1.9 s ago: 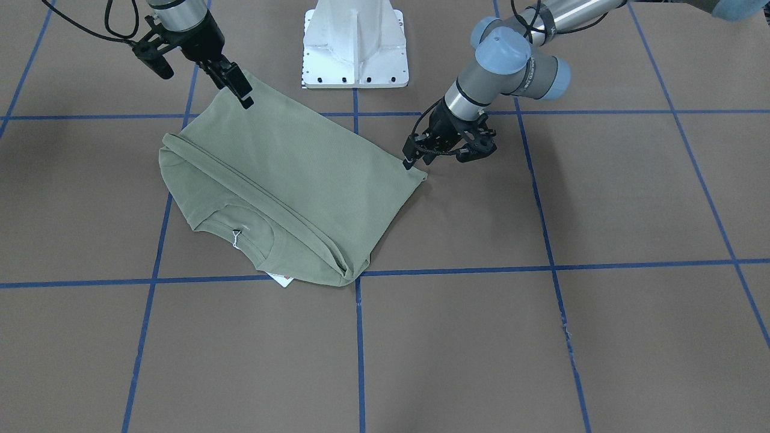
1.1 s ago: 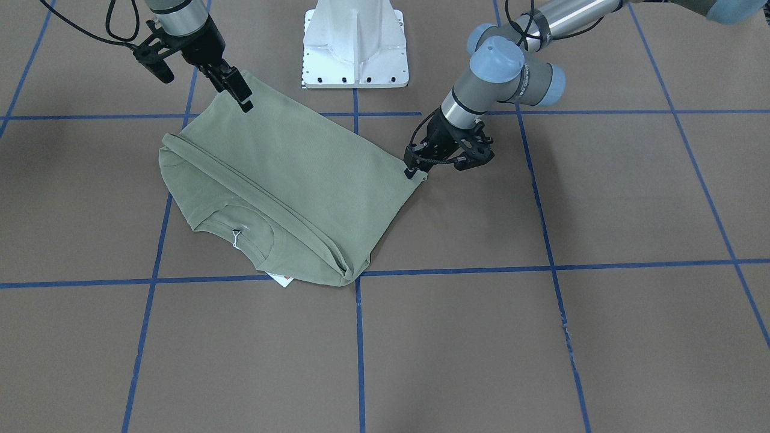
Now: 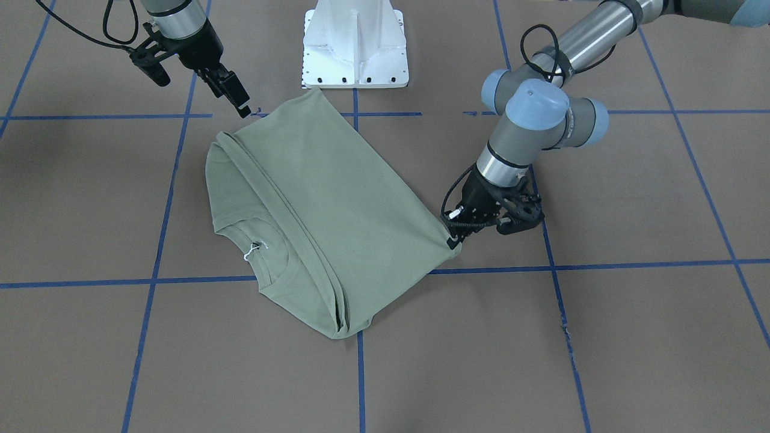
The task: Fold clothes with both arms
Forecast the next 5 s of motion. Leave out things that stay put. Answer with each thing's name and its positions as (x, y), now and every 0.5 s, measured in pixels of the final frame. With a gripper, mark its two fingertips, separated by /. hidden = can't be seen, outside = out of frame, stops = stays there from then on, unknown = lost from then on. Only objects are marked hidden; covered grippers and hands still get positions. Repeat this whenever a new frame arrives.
green T-shirt: (320, 214) (338, 245) (355, 274) stops
robot's left gripper: (452, 248)/(451, 248) (452, 350)/(451, 351) (447, 376)/(446, 376) (458, 342)/(437, 348) (476, 267)/(455, 267) (494, 233)/(474, 231) (499, 232)/(480, 231) stops
robot's right gripper: (247, 116)/(223, 98) (249, 121)/(226, 103) (249, 125)/(226, 107) (277, 147)/(251, 131) (305, 153)/(265, 148) (321, 154)/(280, 162) (322, 154)/(284, 164) (318, 156)/(282, 166) (289, 160)/(252, 170) (258, 152)/(220, 164) (299, 173)/(261, 184)

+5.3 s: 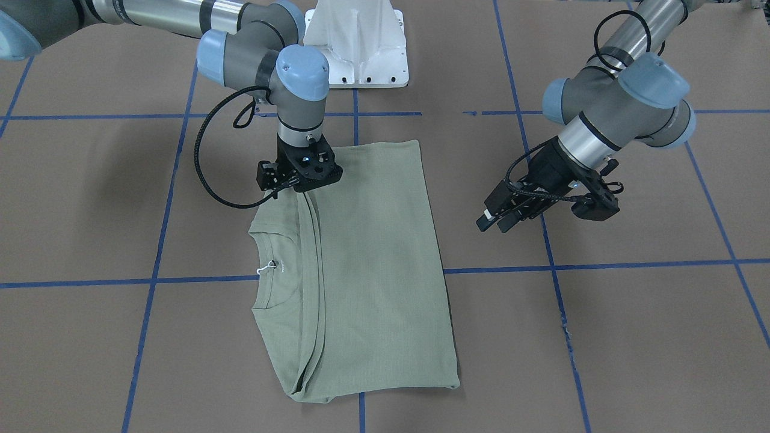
robot's left gripper: (499, 230)/(480, 228) (499, 228)/(479, 226) (497, 225)/(478, 223) (495, 220)/(475, 217) (498, 219)/(478, 217) (498, 219)/(479, 217) (498, 219)/(478, 217) (498, 219)/(478, 217) (498, 218)/(478, 216) (492, 209)/(473, 207) (441, 147)/(424, 146)
robot's right gripper: (314, 185)/(275, 196) (301, 205)/(261, 215) (250, 207)/(208, 221) (276, 205)/(231, 213) (310, 180)/(268, 173) (311, 169)/(280, 153) (301, 173)/(279, 156) (298, 170)/(280, 157) (291, 166)/(287, 163) (292, 161)/(291, 161) (292, 151)/(291, 150)

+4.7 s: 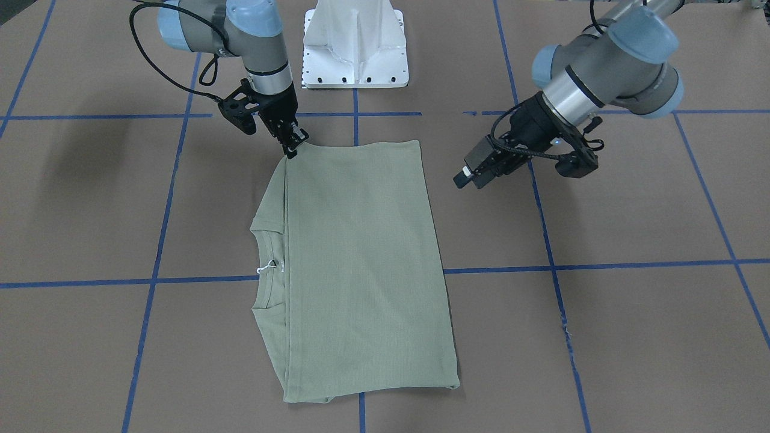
green T-shirt: (355, 274) (353, 269) (351, 265) (350, 262) (350, 262) (350, 262) (350, 262) (345, 244) (343, 237) stops
robot's left gripper: (475, 187)/(457, 186) (429, 133)/(412, 133) (421, 125)/(399, 129) (422, 125)/(401, 132) (420, 130)/(402, 137) (419, 138)/(403, 145) (409, 142)/(408, 143) (404, 118)/(404, 119) (403, 75)/(402, 75) (404, 120)/(403, 120) (421, 195)/(421, 195)
robot's right gripper: (292, 157)/(291, 156) (292, 148)/(291, 147) (287, 146)/(286, 145) (287, 145)/(286, 145) (288, 145)/(286, 144) (288, 145)/(287, 144) (288, 145)/(287, 144) (293, 128)/(292, 128) (289, 91)/(288, 91) (272, 131)/(270, 130) (277, 212)/(276, 211)

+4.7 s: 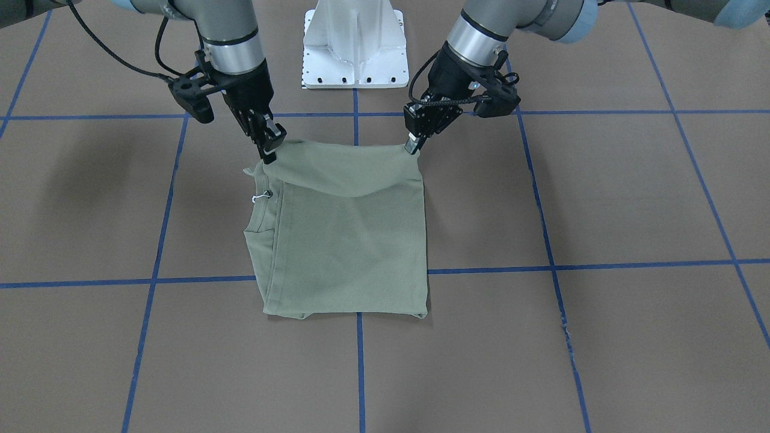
green T-shirt: (342, 231) (342, 241) (342, 251) stops
robot's left gripper: (411, 153)/(410, 153) (424, 219)/(423, 219) (434, 295)/(430, 296) (480, 315)/(456, 321) (568, 288)/(541, 285) (724, 253)/(689, 244) outside outside outside outside outside
robot's right gripper: (270, 163)/(269, 162) (284, 237)/(283, 236) (281, 294)/(280, 292) (225, 345)/(193, 331) (80, 338)/(32, 329) outside outside outside outside outside outside

